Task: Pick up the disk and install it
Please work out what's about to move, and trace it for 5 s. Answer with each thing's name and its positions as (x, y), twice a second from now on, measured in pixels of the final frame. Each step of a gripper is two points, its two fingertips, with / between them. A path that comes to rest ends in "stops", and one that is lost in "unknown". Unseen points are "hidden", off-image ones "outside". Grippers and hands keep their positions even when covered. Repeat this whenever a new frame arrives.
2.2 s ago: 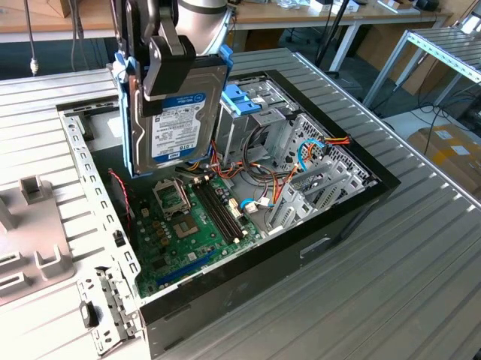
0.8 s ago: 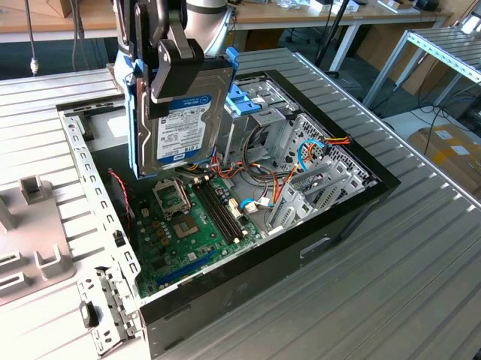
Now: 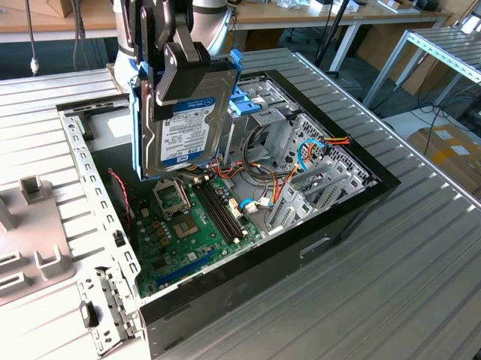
hard drive in blue caddy: (183, 118) (186, 119) (189, 119) (192, 121) (195, 121) (198, 123) (201, 124) (204, 125) (207, 126) (210, 127) (214, 128)
gripper: (156, 102)/(165, 119) (159, 102)/(169, 119) (162, 103)/(172, 120) (165, 103)/(175, 120) (167, 104)/(178, 121) (170, 105)/(180, 122) (173, 106)/(184, 123) (176, 107)/(187, 124) (178, 108)/(189, 125) (183, 110)/(194, 127) (186, 111)/(197, 128)

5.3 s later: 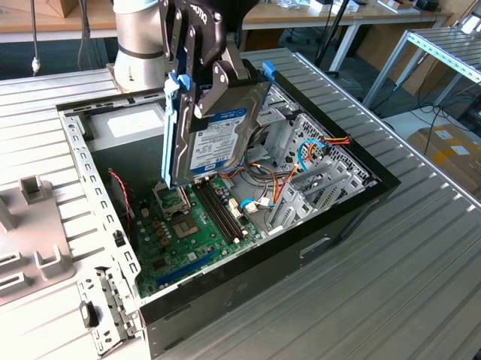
hard drive in blue caddy: (216, 128) (218, 129) (221, 130) (224, 131) (227, 131) (229, 132) (232, 133) (235, 134) (239, 135) (244, 137) (248, 138)
gripper: (188, 112)/(199, 129) (192, 113)/(203, 130) (195, 114)/(206, 131) (198, 114)/(209, 132) (201, 115)/(212, 132) (204, 116)/(215, 133) (207, 117)/(218, 134) (210, 117)/(221, 135) (214, 119)/(226, 136) (219, 120)/(231, 137) (221, 121)/(233, 138)

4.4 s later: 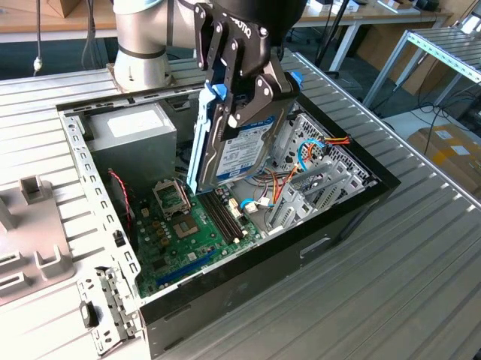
hard drive in blue caddy: (243, 137) (247, 138) (251, 139) (255, 140) (258, 141) (260, 142) (263, 142) (265, 143) (266, 144) (268, 144) (271, 145)
gripper: (218, 120)/(230, 137) (221, 120)/(233, 138) (223, 121)/(235, 138) (231, 123)/(243, 140) (233, 124)/(246, 142) (235, 125)/(248, 142) (237, 126)/(250, 143) (239, 126)/(252, 144) (241, 127)/(254, 144) (244, 128)/(256, 145) (245, 128)/(258, 145)

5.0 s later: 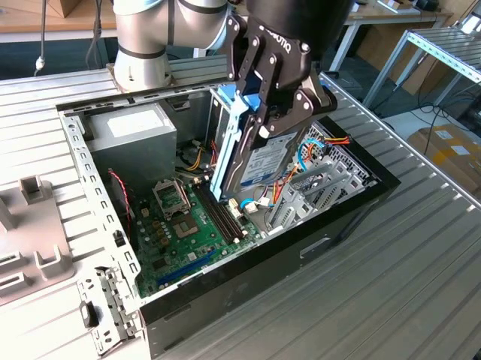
hard drive in blue caddy: (271, 145) (273, 145) (275, 146) (277, 146) (279, 147) (282, 148) (284, 149) (286, 149) (288, 150) (290, 150) (292, 150)
gripper: (245, 128)/(258, 145) (247, 128)/(260, 146) (250, 129)/(263, 146) (252, 129)/(265, 147) (255, 130)/(268, 147) (257, 130)/(270, 148) (259, 131)/(272, 148) (261, 131)/(274, 148) (263, 131)/(276, 149) (265, 132)/(278, 149) (267, 132)/(280, 149)

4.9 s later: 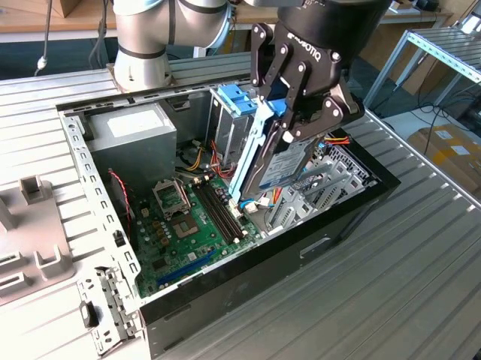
hard drive in blue caddy: (292, 150) (294, 150) (297, 149) (301, 148) (305, 147) (308, 146) (311, 146) (316, 144) (319, 143) (321, 143) (324, 142)
gripper: (267, 132)/(280, 149) (270, 131)/(283, 149) (272, 131)/(285, 148) (276, 131)/(289, 147) (281, 130)/(294, 146) (283, 130)/(297, 146) (287, 129)/(301, 145) (291, 128)/(305, 144) (295, 127)/(309, 143) (297, 126)/(311, 142) (300, 126)/(314, 141)

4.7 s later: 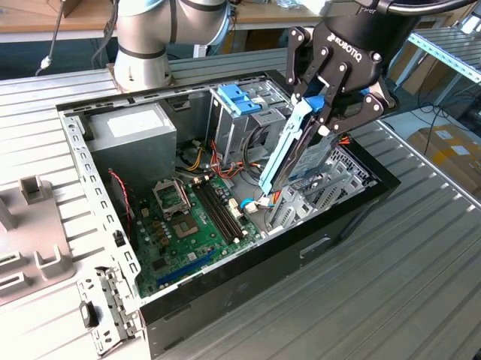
hard drive in blue caddy: (322, 142) (325, 142) (327, 141) (330, 141) (333, 140) (335, 139) (338, 138) (341, 138) (344, 137) (347, 136) (351, 136)
gripper: (298, 126)/(312, 141) (301, 125)/(315, 141) (303, 125)/(317, 140) (306, 124)/(320, 139) (309, 123)/(323, 138) (312, 123)/(326, 137) (315, 122)/(329, 137) (318, 121)/(332, 136) (320, 120)/(334, 135) (324, 120)/(338, 134) (328, 119)/(342, 133)

